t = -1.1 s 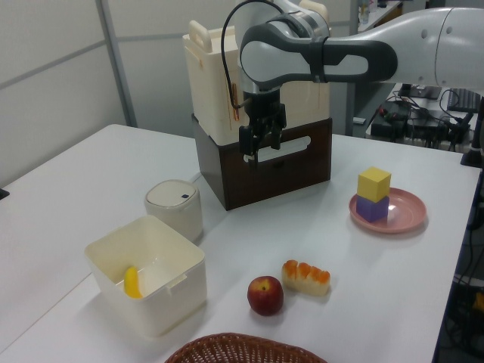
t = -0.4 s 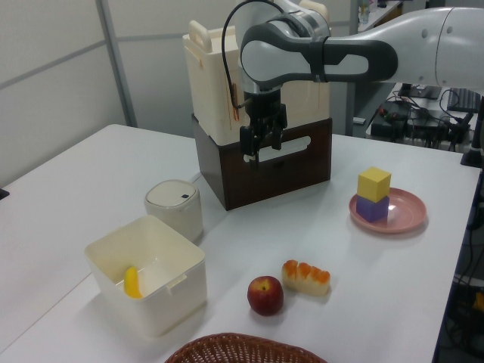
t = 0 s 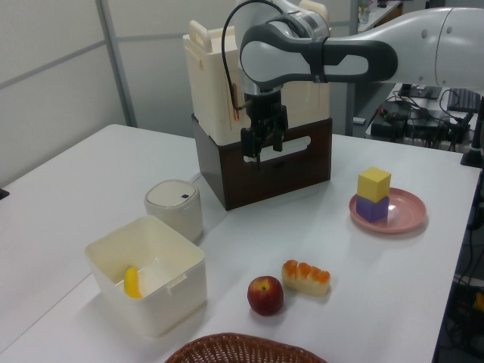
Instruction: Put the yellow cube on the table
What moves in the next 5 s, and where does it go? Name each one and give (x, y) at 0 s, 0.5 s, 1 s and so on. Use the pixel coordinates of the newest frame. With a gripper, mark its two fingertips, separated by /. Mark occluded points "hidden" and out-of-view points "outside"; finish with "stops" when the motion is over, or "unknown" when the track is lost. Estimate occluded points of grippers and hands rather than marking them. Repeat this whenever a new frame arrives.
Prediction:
gripper: (278, 152)/(258, 169) (283, 155)/(264, 173) (292, 154)/(275, 172) (316, 189)/(301, 208) (324, 216)/(314, 235) (321, 209)/(312, 229) (317, 192)/(307, 212) (344, 156)/(329, 173) (374, 160)/(357, 177) (381, 166)/(365, 185) (383, 169)/(369, 188)

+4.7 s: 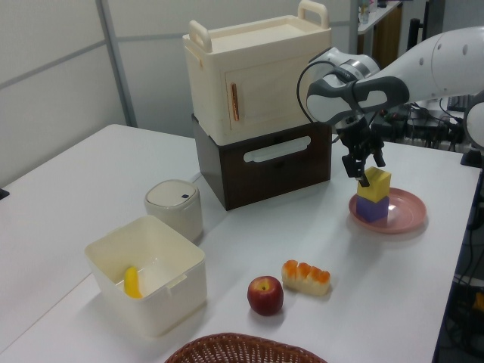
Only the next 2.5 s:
yellow cube: (374, 185) (374, 185) (368, 183) (332, 193) (302, 213) (280, 240)
gripper: (382, 167)/(367, 186) (383, 171)/(369, 189) (379, 174)/(371, 185) (342, 176)/(335, 188) (307, 197)/(301, 209) (303, 182)/(292, 203)

